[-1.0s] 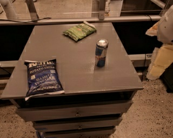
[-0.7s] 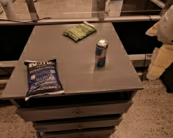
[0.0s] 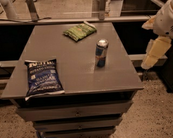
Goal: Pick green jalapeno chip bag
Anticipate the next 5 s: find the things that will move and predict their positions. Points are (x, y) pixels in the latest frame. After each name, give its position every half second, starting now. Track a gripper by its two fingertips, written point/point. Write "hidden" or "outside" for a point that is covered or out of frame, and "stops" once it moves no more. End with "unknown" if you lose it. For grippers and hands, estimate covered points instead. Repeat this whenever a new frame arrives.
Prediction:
robot gripper with yellow fingers: (144, 67)/(142, 27) (130, 57)/(130, 18) (116, 46)/(118, 10) (108, 44)/(111, 11) (101, 41)/(104, 13) (95, 38)/(99, 14) (92, 35)/(101, 15) (89, 33)/(102, 15) (88, 33)/(100, 16) (87, 34)/(102, 19) (85, 36)/(102, 24)

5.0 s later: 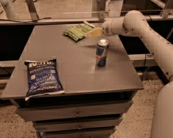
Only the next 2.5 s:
robot gripper with yellow fingers: (85, 36)/(102, 24) (83, 33)/(100, 24) (82, 33)/(99, 24) (82, 34)/(96, 25) (84, 33)/(93, 27) (87, 32)/(91, 29)

